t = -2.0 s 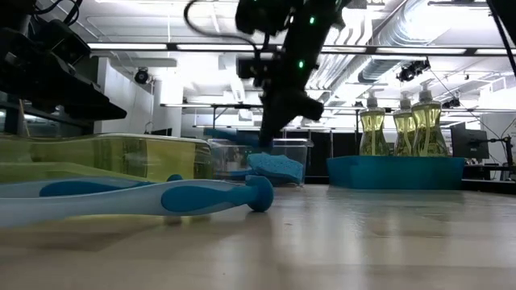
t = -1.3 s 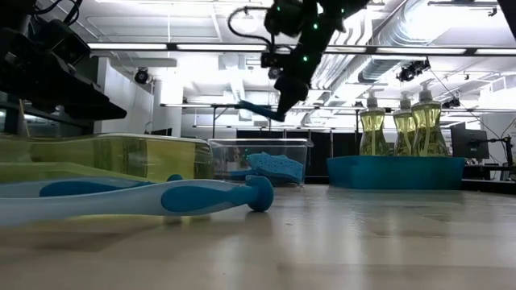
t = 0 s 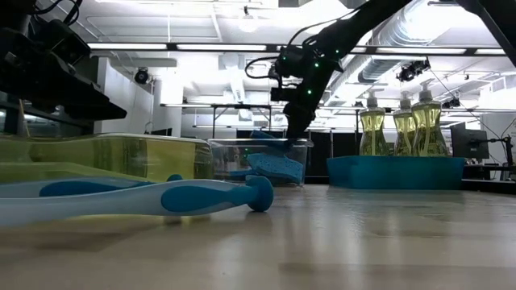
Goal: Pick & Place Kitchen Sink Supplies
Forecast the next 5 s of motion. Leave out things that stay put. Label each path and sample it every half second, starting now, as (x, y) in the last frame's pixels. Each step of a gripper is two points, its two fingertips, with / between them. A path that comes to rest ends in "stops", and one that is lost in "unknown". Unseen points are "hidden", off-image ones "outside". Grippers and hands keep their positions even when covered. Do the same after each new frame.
blue sponge: (272, 141) (273, 143) (274, 147) (275, 151) stops
robot's left gripper: (124, 116)/(108, 105) (124, 116)/(108, 105) (124, 116)/(108, 105) (124, 116)/(108, 105) (124, 116)/(108, 105) (124, 116)/(108, 105) (124, 116)/(108, 105) (122, 115)/(104, 105) (127, 104)/(110, 89) (128, 82)/(109, 57) (127, 78)/(109, 48)
robot's right gripper: (286, 147)/(286, 147) (289, 148)/(289, 148) (289, 148)/(290, 147) (291, 144)/(293, 142) (286, 125)/(287, 125) (279, 119)/(277, 120) (307, 128)/(303, 131) (356, 101)/(351, 105) (384, 115)/(379, 118) stops

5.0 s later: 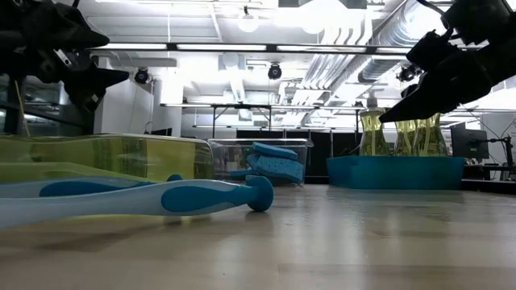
robot's left gripper: (127, 78)/(109, 48) (144, 41)/(128, 12) (162, 53)/(157, 22) (132, 54)/(127, 9) outside (16, 99)/(25, 76) outside/(4, 115) (24, 128)/(30, 120) (27, 128)/(34, 122) (0, 152)/(9, 149) outside
robot's right gripper: (384, 117)/(379, 120) (384, 117)/(379, 120) (384, 116)/(379, 120) (390, 127)/(386, 130) stops

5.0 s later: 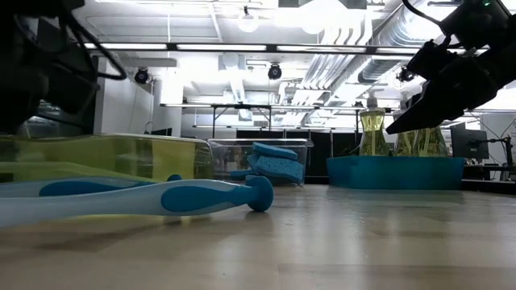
yellow soap pump bottle: (85, 160) (81, 158) (75, 135) (105, 107) (189, 73) (189, 72) (209, 60) (232, 50) (232, 44) (234, 12) hidden
robot's left gripper: outside outside outside (78, 132)/(79, 131) (180, 99)/(185, 95) (180, 98)/(186, 94) (202, 85)/(209, 82) (234, 78)/(240, 74) (235, 64)/(242, 56) (239, 2)/outside outside
robot's right gripper: (391, 128)/(387, 131) (390, 128)/(386, 131) (387, 124)/(384, 127) (380, 107)/(376, 111) (384, 102)/(378, 108) (376, 112)/(368, 119) (359, 117)/(351, 123) (365, 138)/(358, 141) (363, 142)/(359, 144) (344, 122)/(342, 127) (282, 50)/(285, 57)

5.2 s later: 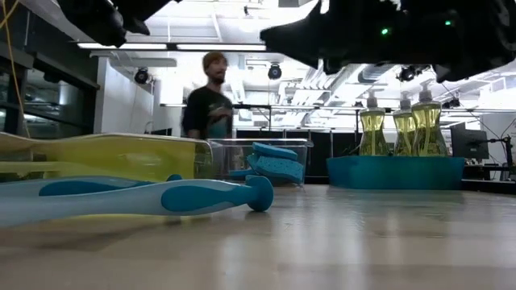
robot's right gripper: (263, 34)/(267, 41) (269, 1)/(280, 13) outside/(281, 9) outside outside outside outside outside outside outside outside

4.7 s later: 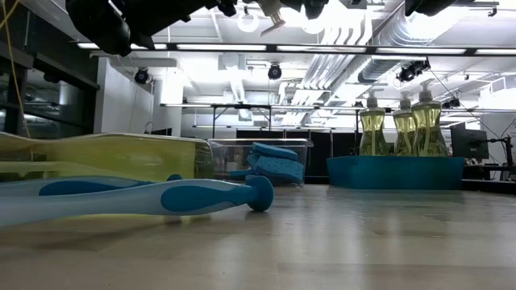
yellow soap pump bottle: (268, 3) (268, 3) (268, 3) (256, 6) (258, 6) (278, 4) (276, 41) (300, 116) (310, 127) (314, 132) (314, 132)
clear plastic container: (260, 163) (260, 163) (260, 163) (260, 163) (260, 163) (260, 163) (260, 163) (261, 163) (268, 162) stops
robot's left gripper: outside outside outside outside outside outside outside (270, 7)/outside (272, 14)/(273, 7) (273, 9)/(273, 9) (273, 18)/(274, 14)
robot's right gripper: outside outside outside outside/(256, 5) outside/(260, 6) outside outside (310, 13)/(311, 13) (316, 32)/(317, 32) (318, 37)/(318, 37) (325, 44)/(328, 45)

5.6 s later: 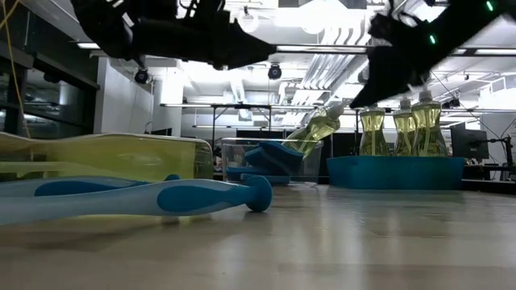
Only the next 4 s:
robot's left gripper: (266, 55)/(273, 48) (261, 69)/(265, 64) (258, 80)/(263, 77) (254, 89)/(260, 87) (247, 106)/(253, 108) (245, 111)/(251, 113) stops
robot's right gripper: (349, 106)/(360, 104) (359, 114)/(371, 115) (335, 104)/(343, 90) (320, 106)/(331, 92) (309, 94)/(316, 89) (308, 103)/(319, 102) (310, 122)/(321, 121) (319, 128)/(331, 127) (319, 135)/(330, 133)

